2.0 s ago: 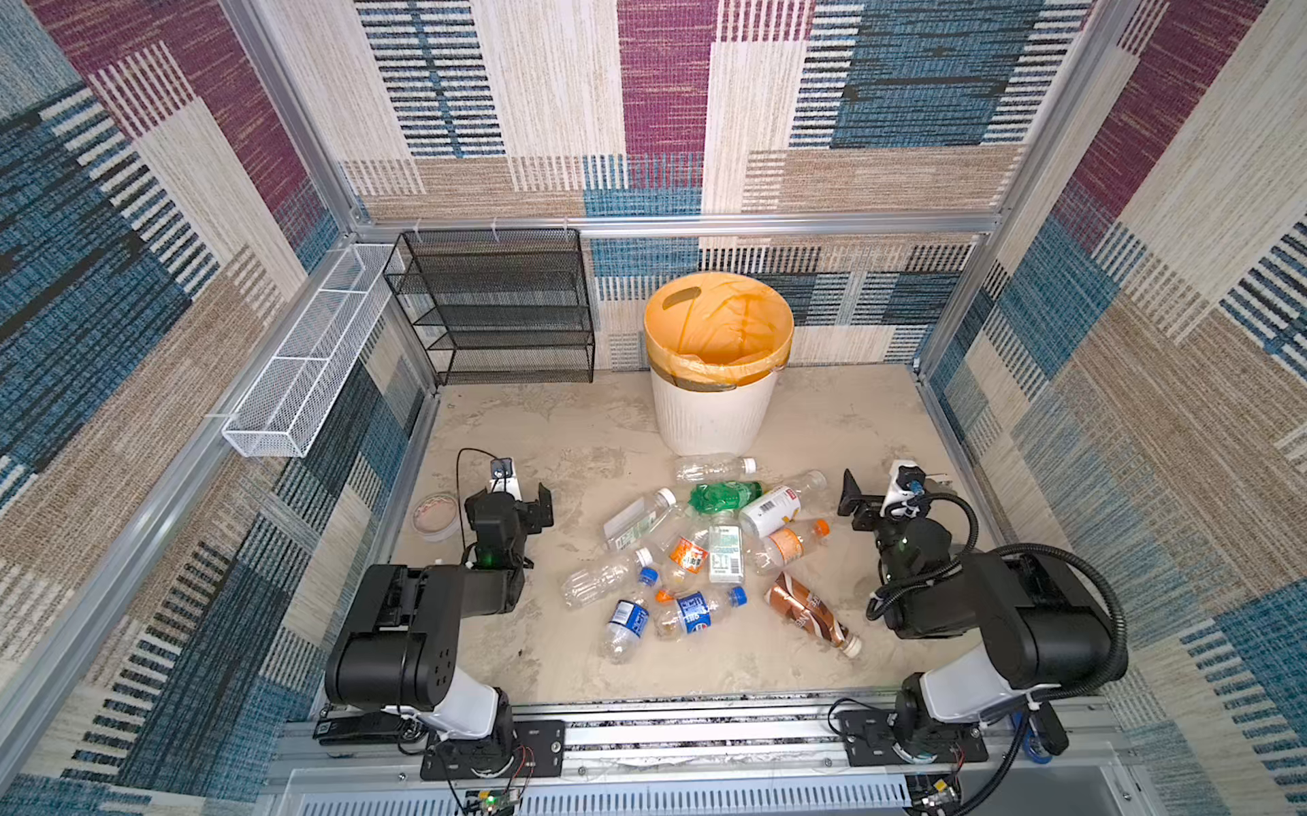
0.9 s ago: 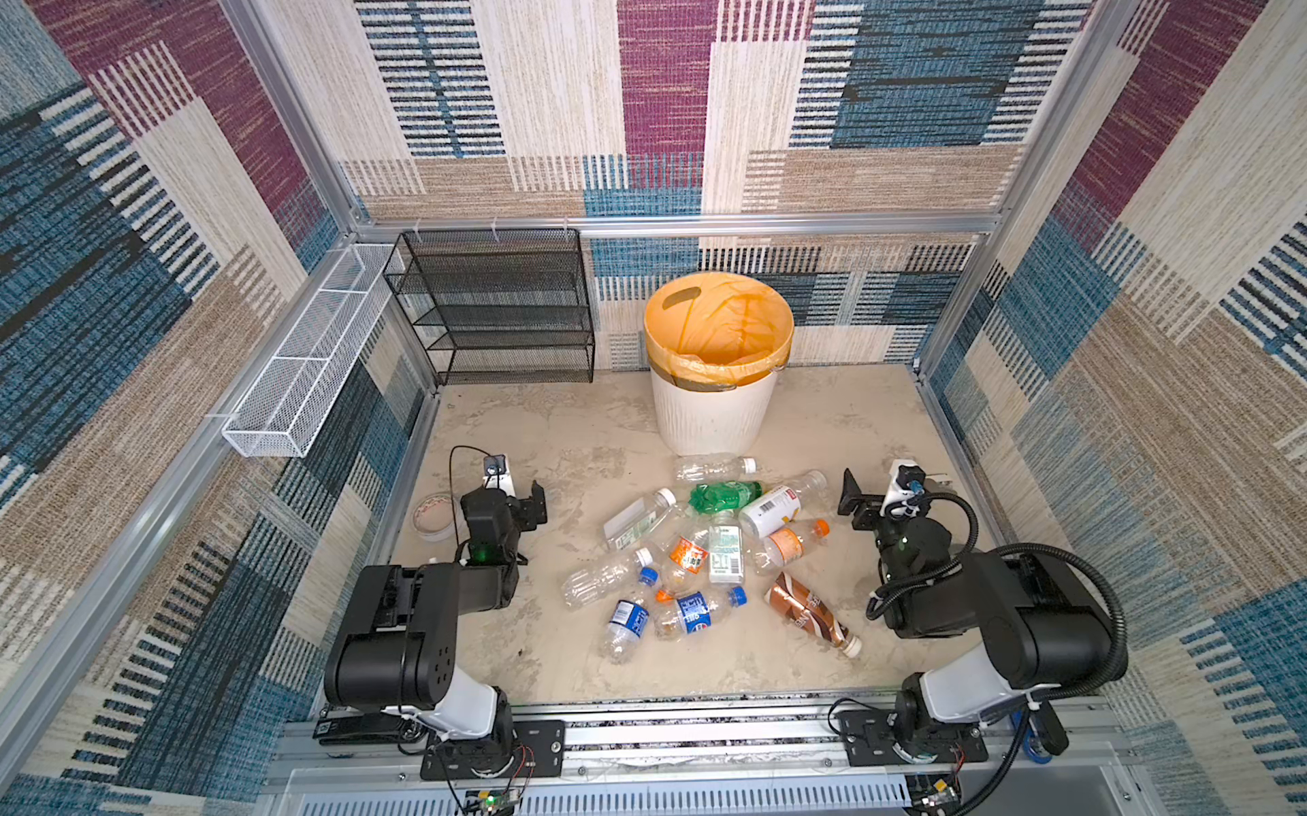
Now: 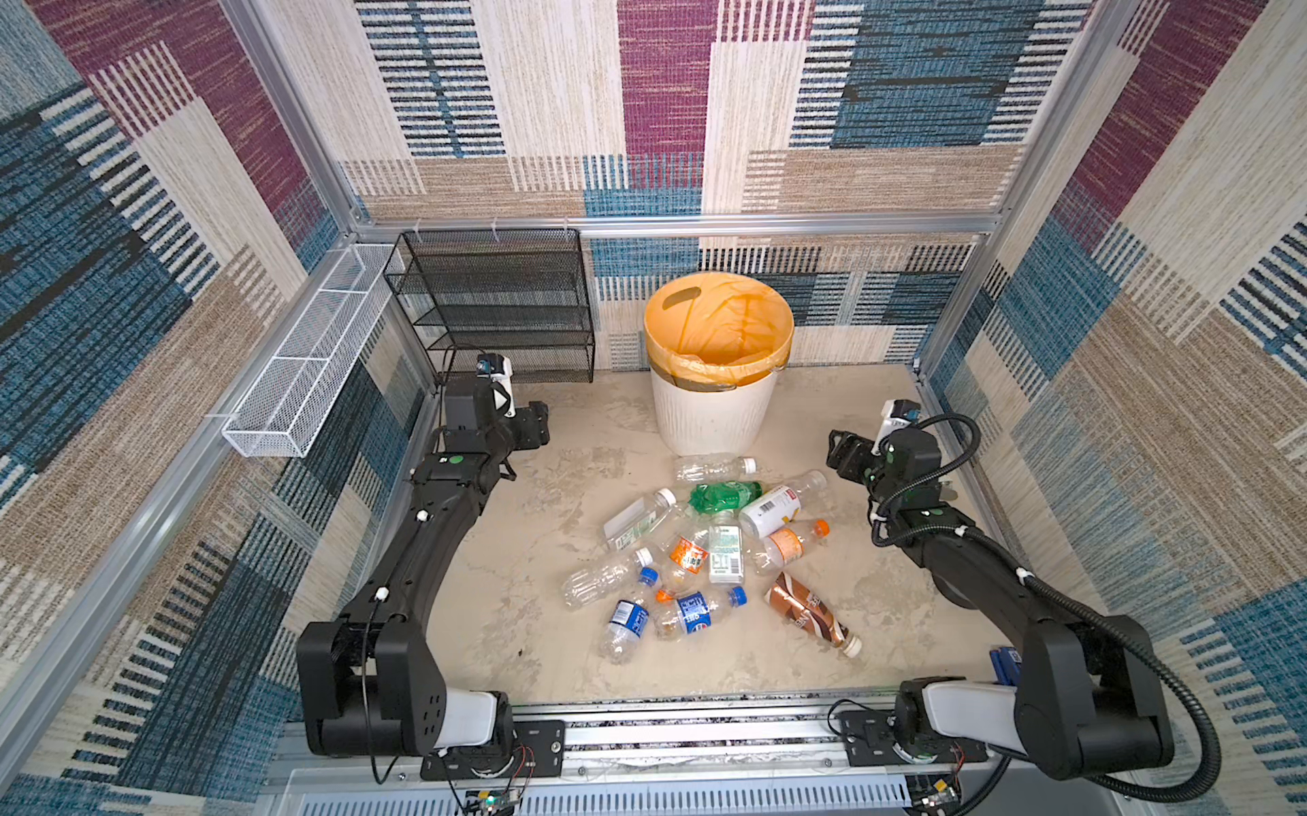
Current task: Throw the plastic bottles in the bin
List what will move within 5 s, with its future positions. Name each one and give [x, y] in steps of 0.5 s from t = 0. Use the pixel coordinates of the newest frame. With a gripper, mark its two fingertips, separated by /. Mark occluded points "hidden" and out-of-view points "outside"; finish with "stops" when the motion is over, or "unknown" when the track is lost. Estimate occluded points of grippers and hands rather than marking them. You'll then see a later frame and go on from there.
brown drink bottle: [811, 612] [811, 612] [811, 612] [811, 612] [821, 661] [821, 665] [828, 682] [821, 687] [794, 647] [790, 634] [790, 570]
left gripper: [527, 408]/[541, 404] [568, 453]/[580, 432] stops
right gripper: [831, 432]/[852, 447] [798, 512]/[817, 532] [774, 585]/[796, 606] [770, 585]/[790, 608] [784, 602]/[803, 626] [776, 620]/[803, 641] [779, 656]/[811, 651] [790, 661]/[821, 653] [773, 625]/[807, 622] [773, 619]/[805, 618] [776, 561]/[806, 562]

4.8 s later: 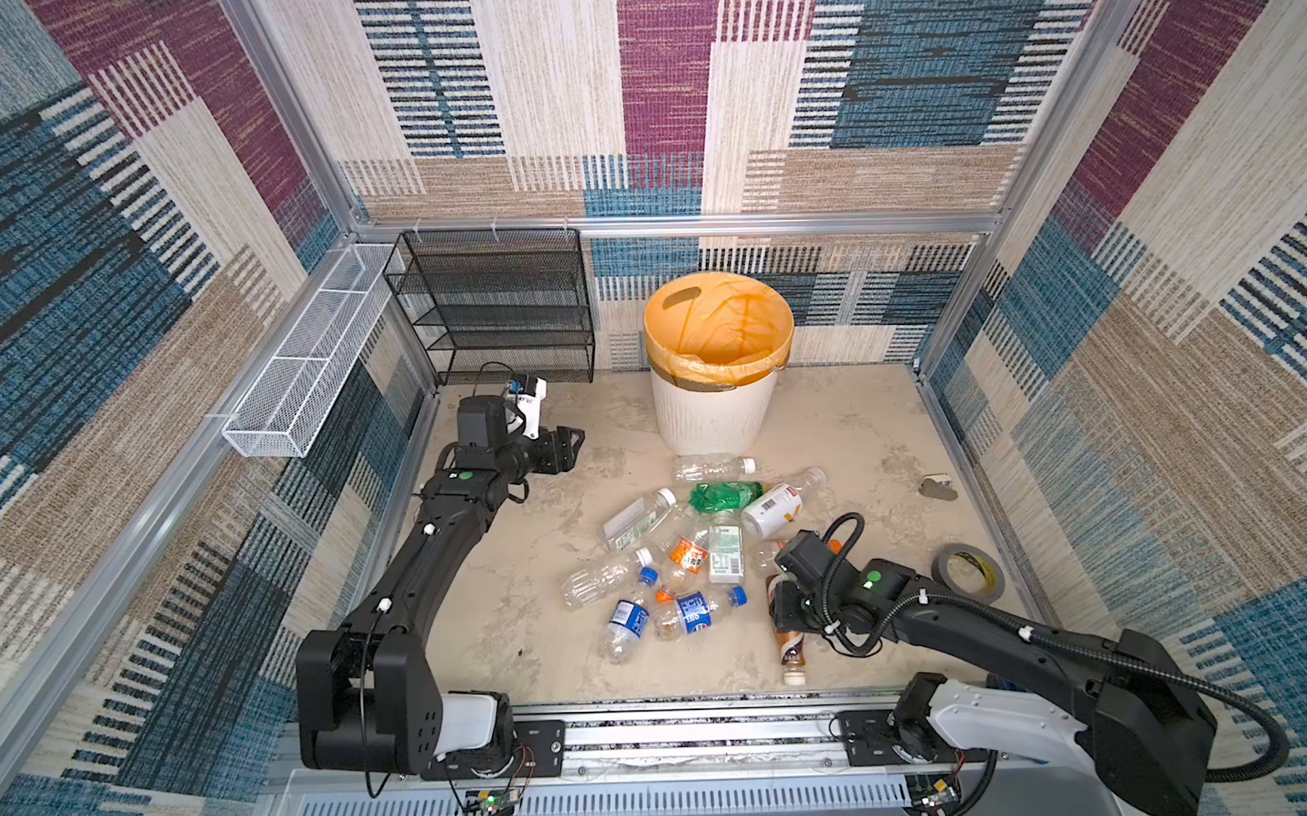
brown drink bottle: [786, 628] [795, 483] [829, 342] hidden [719, 351] hidden hidden hidden hidden hidden hidden
orange-label bottle with orange cap: [794, 555] [794, 555] [794, 557] [797, 563] [802, 572] [808, 586] [814, 604] [816, 610] stops
clear bottle with pale green label: [639, 518] [639, 518] [639, 518] [639, 518] [639, 518] [639, 518] [639, 518] [637, 516] [634, 513] [621, 488] [603, 406]
left gripper: [570, 451]/[584, 430] [571, 452]/[585, 432] [583, 468]/[601, 442] [593, 482]/[613, 454] [608, 498]/[628, 470] [622, 518]/[642, 493] [632, 531]/[632, 506] [637, 531]/[622, 507] [635, 525]/[620, 506] [625, 500]/[607, 485] [611, 419]/[586, 414]
right gripper: [774, 618]/[803, 618] [778, 475]/[811, 478] [808, 342]/[849, 353] [773, 272]/[812, 288] [792, 319]/[816, 339] [838, 386]/[853, 406] [839, 408]/[854, 426] [835, 412]/[851, 431] [834, 417]/[850, 435] [830, 417]/[846, 435] [823, 414]/[841, 433]

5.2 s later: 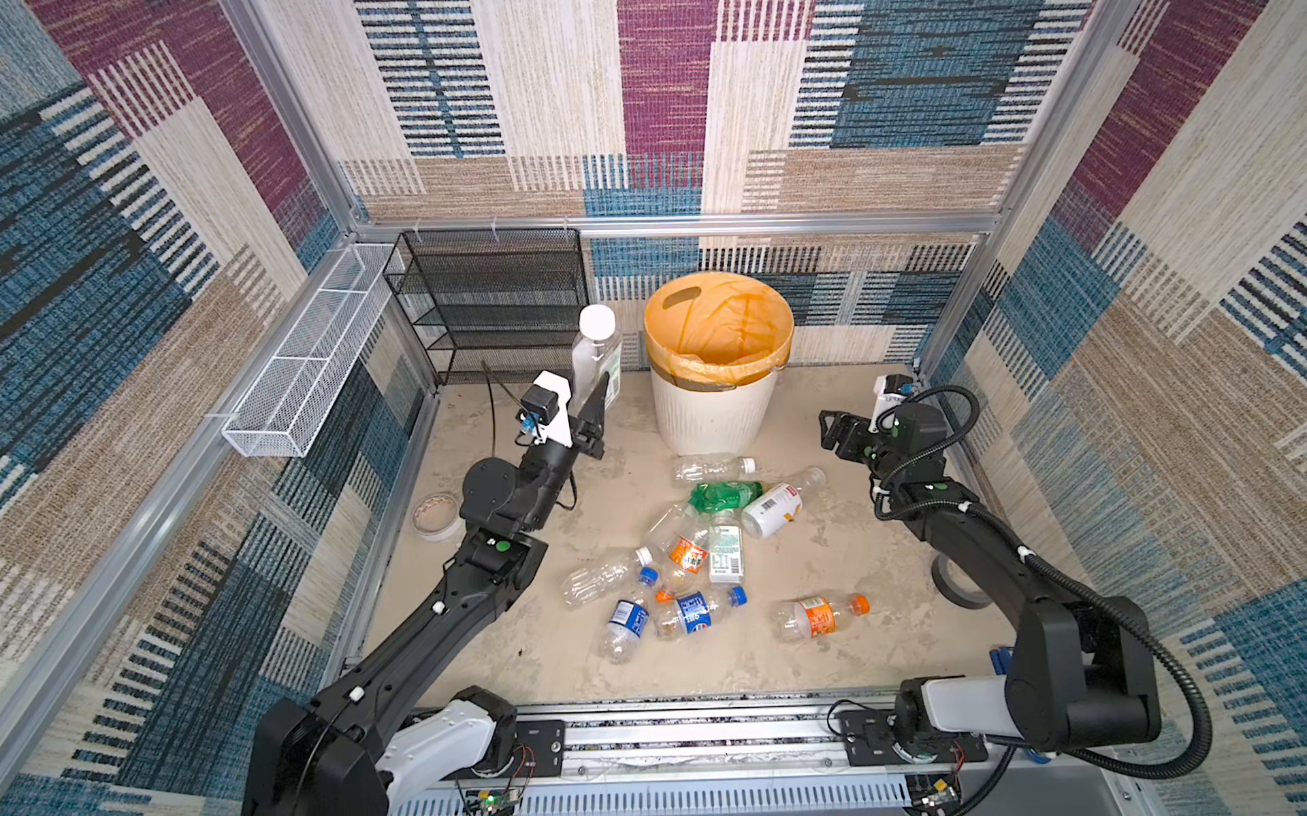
orange-label bottle with orange cap: [819, 616] [815, 612] [816, 612] [816, 612] [817, 612] [813, 614] [803, 608] [811, 609] [816, 610] [809, 607] [806, 591]
clear bottle with pale green label: [596, 363] [713, 273] hidden hidden hidden hidden hidden hidden hidden hidden hidden
left gripper: [607, 375]/[578, 375] [707, 247]/[676, 265] [659, 312]/[643, 315] [612, 378]/[610, 364] [574, 430]/[586, 404] stops
right gripper: [821, 412]/[839, 432] [817, 418]/[835, 439] [826, 471]/[853, 498] [834, 525]/[870, 557] [837, 581]/[882, 618] [807, 585]/[850, 624] [796, 581]/[833, 614] [803, 567]/[843, 590] [806, 561]/[849, 577] [793, 587]/[836, 602] [791, 580]/[824, 592]

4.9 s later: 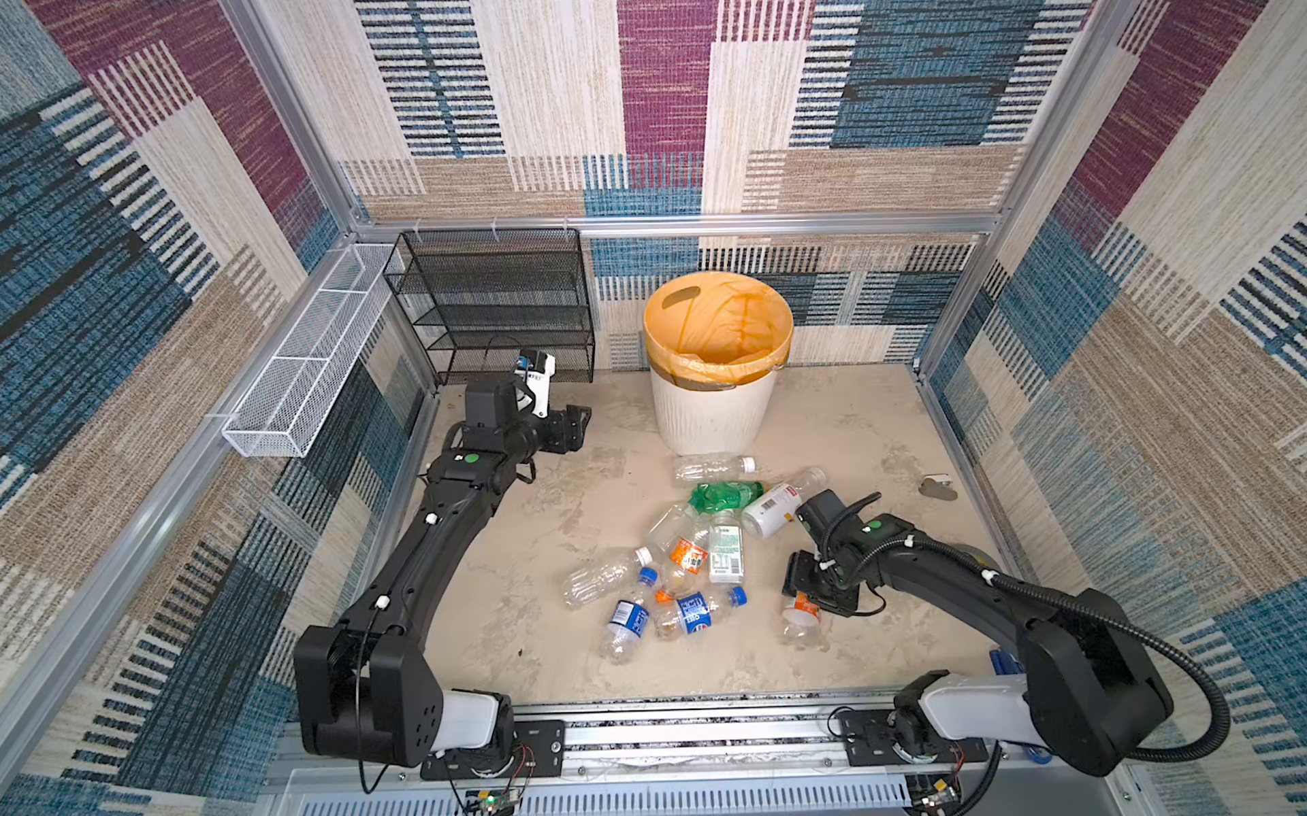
orange-label bottle with orange cap: [803, 604] [821, 539] [839, 475] [863, 398] [827, 322] [721, 311] [712, 343] hidden hidden hidden hidden
left gripper: [580, 435]/[592, 410] [585, 438]/[599, 413] [591, 442]/[606, 416] [592, 463]/[610, 436] [591, 499]/[613, 470] [594, 521]/[620, 493] [598, 545]/[626, 521] [597, 565]/[622, 541] [598, 590]/[619, 564] [603, 588]/[604, 559] [604, 581]/[597, 554]
right gripper: [788, 592]/[821, 604] [803, 531]/[837, 543] [818, 471]/[852, 481] [840, 398]/[879, 410] [817, 311]/[860, 324] [775, 276]/[810, 288] [831, 313]/[860, 335] [848, 334]/[875, 356] [845, 341]/[870, 364] [842, 349]/[865, 372] [840, 356]/[861, 378]

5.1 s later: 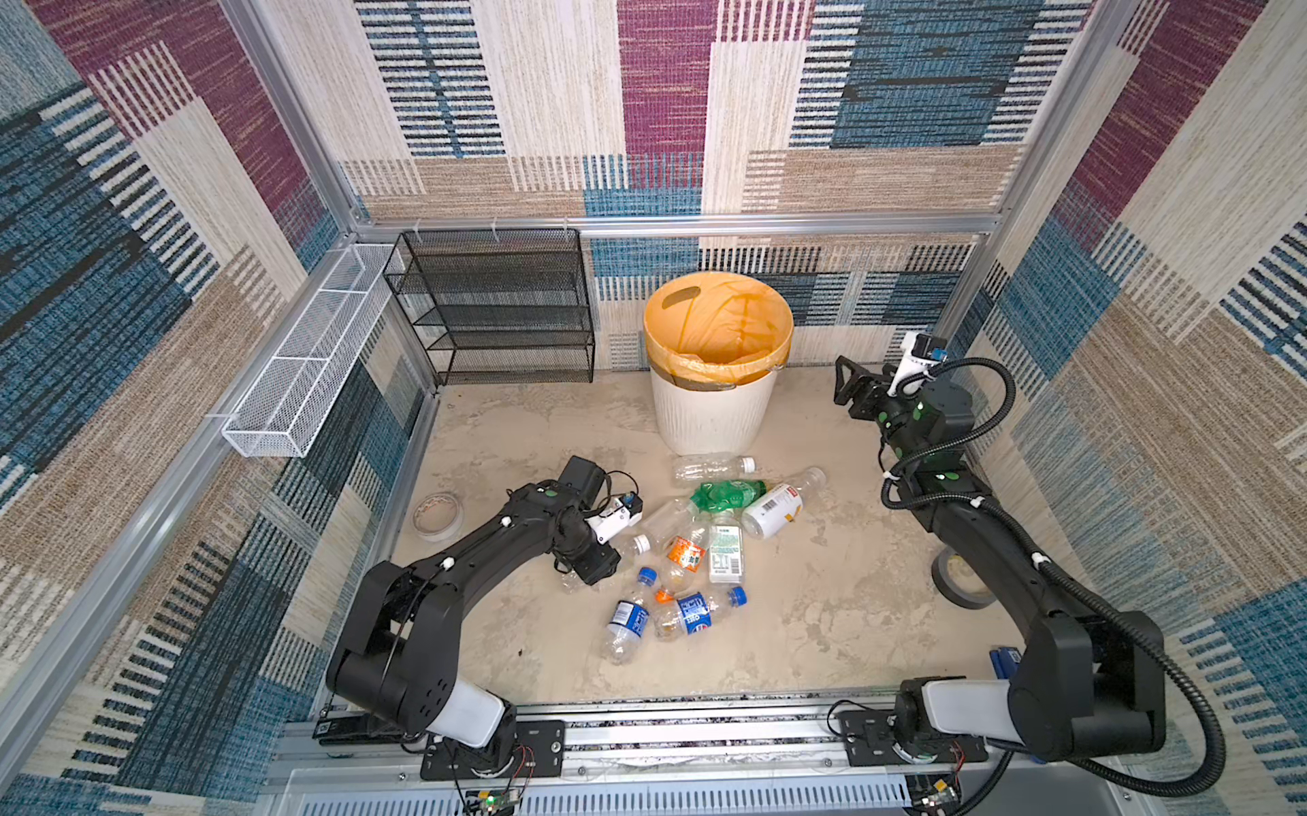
clear unlabelled bottle with white cap: [604, 561] [598, 539] [611, 437] [607, 379] hidden hidden hidden hidden hidden hidden hidden
left gripper: [604, 579]/[596, 553] [602, 557]/[586, 534] [627, 449]/[594, 432] [629, 396]/[584, 373] [638, 359]/[598, 347] [647, 321]/[612, 321] [644, 312]/[619, 315] [597, 413]/[601, 392] [581, 453]/[598, 422] stops
right gripper: [839, 357]/[860, 379] [825, 369]/[847, 390] [821, 373]/[843, 394] [823, 381]/[843, 402] [817, 395]/[837, 415] [811, 408]/[830, 428] [803, 426]/[823, 447] [787, 464]/[813, 488] [776, 483]/[804, 507] stops

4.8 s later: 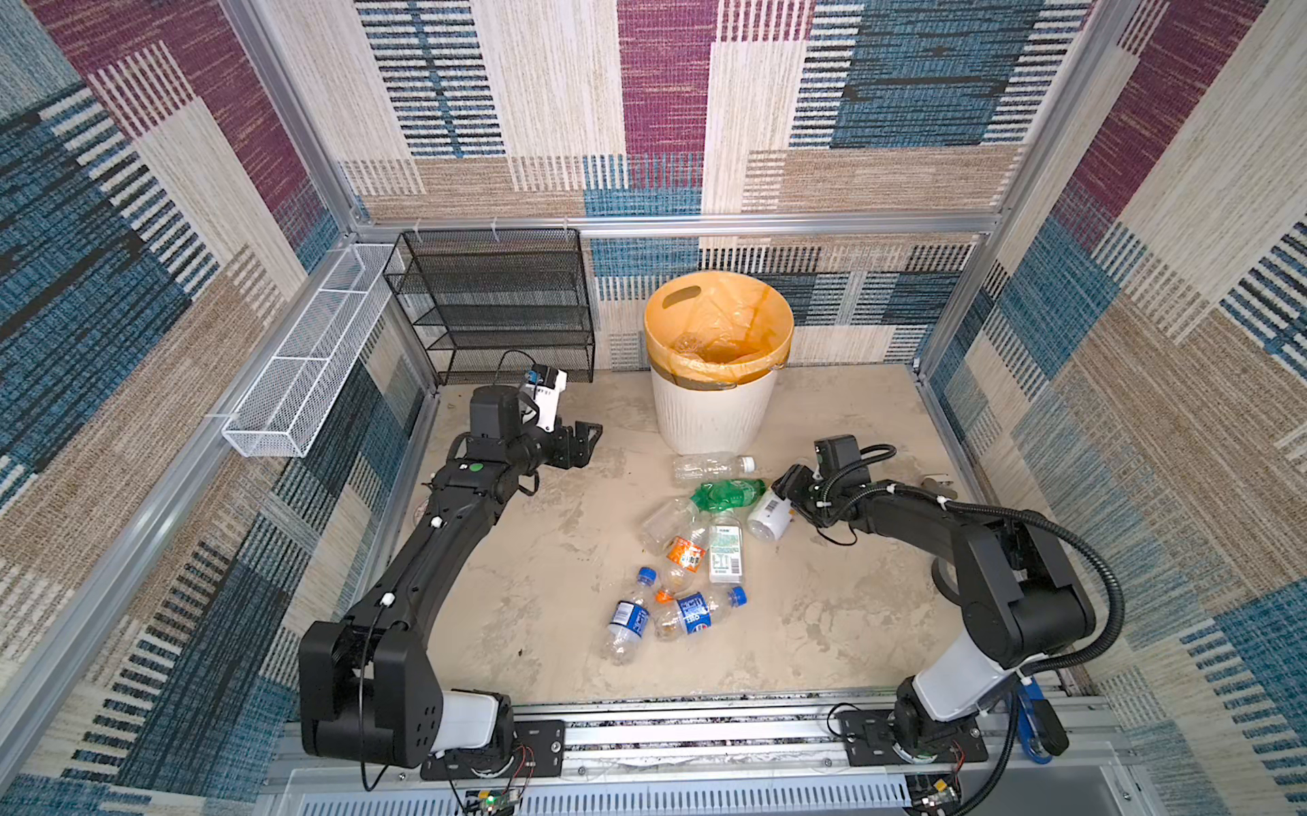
bottle with wide white label: [782, 502] [786, 489] [799, 460] [845, 395] [896, 324] [795, 318] [705, 344] [694, 355] stops
left gripper: [584, 455]/[602, 424] [585, 456]/[604, 427] [587, 457]/[606, 428] [591, 461]/[610, 431] [593, 466]/[616, 432] [594, 489]/[616, 453] [604, 547]/[625, 512] [620, 602]/[638, 569] [631, 621]/[636, 590] [634, 623]/[622, 598] [637, 623]/[611, 604]
right gripper: [774, 486]/[798, 506] [778, 474]/[802, 493] [789, 449]/[816, 465] [832, 390]/[868, 403] [877, 330]/[928, 341] [823, 266]/[876, 271] [806, 275]/[848, 286] [835, 319]/[867, 339] [835, 331]/[865, 352] [835, 339]/[863, 359] [832, 351]/[857, 371]

